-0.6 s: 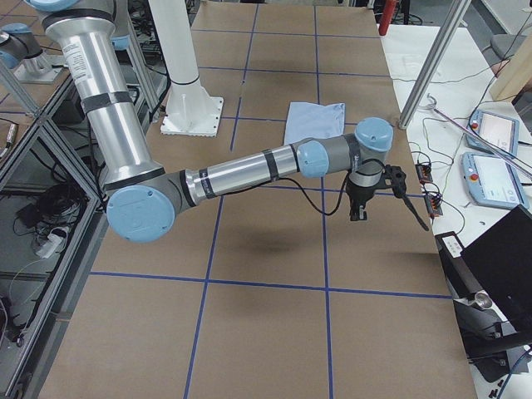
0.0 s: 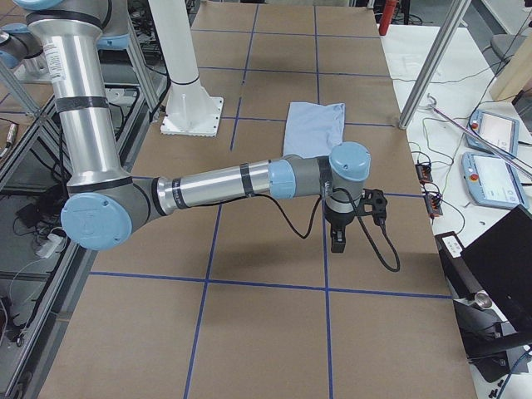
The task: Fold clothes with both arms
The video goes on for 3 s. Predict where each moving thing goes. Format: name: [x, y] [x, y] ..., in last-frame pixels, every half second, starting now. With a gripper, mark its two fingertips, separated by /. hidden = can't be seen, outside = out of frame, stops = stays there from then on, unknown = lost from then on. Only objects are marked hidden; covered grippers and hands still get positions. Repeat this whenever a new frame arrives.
robot's right gripper: [334, 224]/[335, 249] [326, 225]/[328, 252] [315, 221]/[318, 246] [308, 214]/[312, 239] [307, 213]/[312, 238] stops

